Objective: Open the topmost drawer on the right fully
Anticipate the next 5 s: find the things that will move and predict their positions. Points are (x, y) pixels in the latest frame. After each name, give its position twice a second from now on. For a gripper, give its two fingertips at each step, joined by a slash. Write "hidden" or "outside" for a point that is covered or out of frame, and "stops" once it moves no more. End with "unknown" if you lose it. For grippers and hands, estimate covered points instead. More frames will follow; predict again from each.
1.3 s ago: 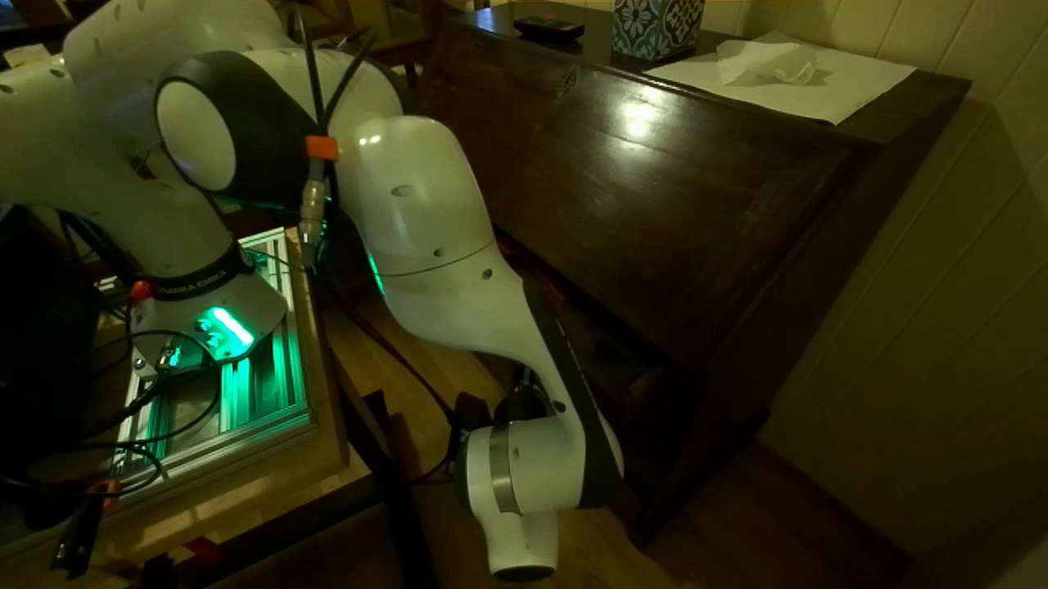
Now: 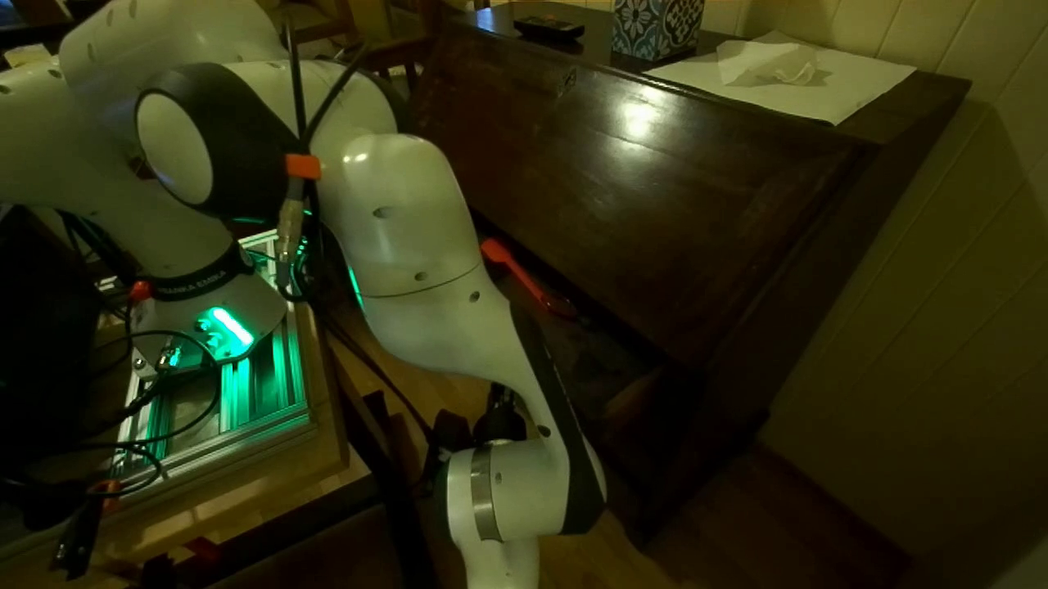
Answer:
dark wooden drawer: (552, 301) (552, 301) (553, 301) (553, 301) (551, 302) (541, 308) (524, 318) stops
gripper: (494, 368)/(494, 365) (495, 366)/(495, 364) (494, 368)/(495, 365) (494, 368)/(495, 366) (493, 371)/(494, 368) (480, 380)/(481, 378) (456, 398)/(457, 395) (448, 414)/(451, 408) (404, 495)/(420, 461) (413, 535)/(435, 474) (447, 500)/(468, 435)

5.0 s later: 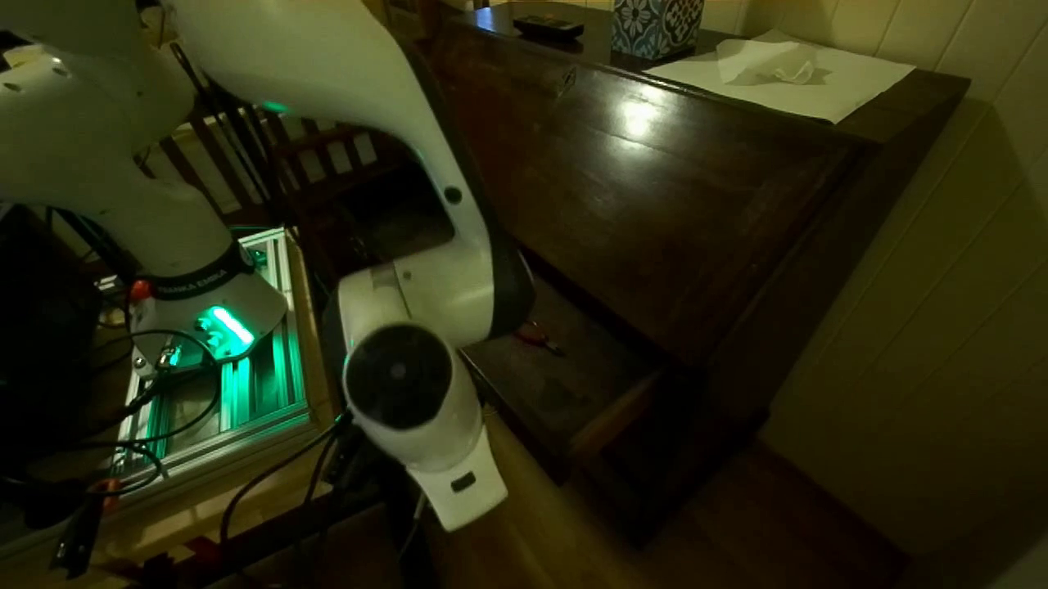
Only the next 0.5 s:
gripper: (447, 500)/(468, 435) (484, 408)/(495, 356)

